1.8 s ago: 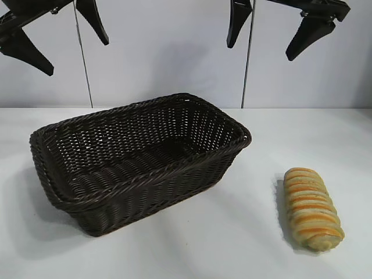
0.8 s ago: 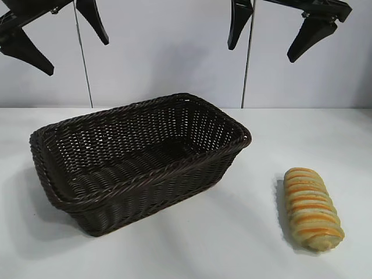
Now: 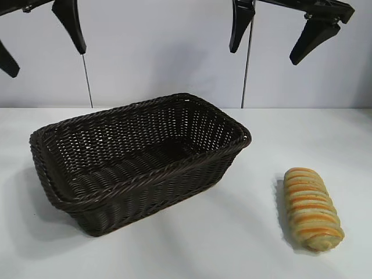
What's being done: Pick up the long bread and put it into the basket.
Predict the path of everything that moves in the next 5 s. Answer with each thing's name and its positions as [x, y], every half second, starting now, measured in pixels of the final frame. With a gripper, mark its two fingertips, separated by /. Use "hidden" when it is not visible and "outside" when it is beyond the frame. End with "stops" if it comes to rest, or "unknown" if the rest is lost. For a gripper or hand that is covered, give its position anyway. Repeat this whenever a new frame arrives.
dark wicker basket: [138, 161] [138, 161] [143, 159] [150, 152] [155, 143] [156, 156] stops
left gripper: [15, 76]/[83, 53] [19, 162]/[84, 134] [38, 189]/[77, 171] [65, 156]/[75, 154] [78, 138]/[88, 136] [65, 149]/[101, 139] outside outside outside outside outside

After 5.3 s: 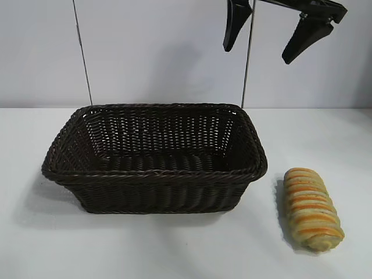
long striped bread: [312, 210] [312, 210] [312, 210] [312, 210] [312, 210] [320, 202] [325, 179] [299, 118] [213, 115] [170, 152] [173, 158]
right gripper: [227, 51]/[287, 63] [250, 54]/[313, 59] [271, 92]/[334, 94] [291, 140]/[353, 140] [312, 188]/[371, 186] [321, 196]/[357, 193] [326, 184]/[344, 181] [301, 124]/[318, 120] [219, 121]/[232, 114] [178, 157]/[192, 148] [166, 147]/[192, 130]

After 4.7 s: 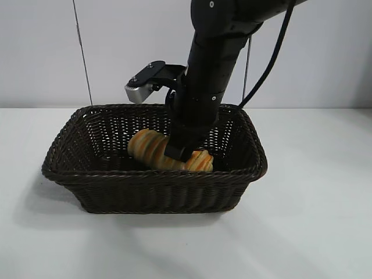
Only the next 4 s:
long striped bread: [169, 155] [175, 160] stops
right gripper: [176, 160]/[191, 151] [158, 137]/[192, 115] outside outside outside outside outside outside outside

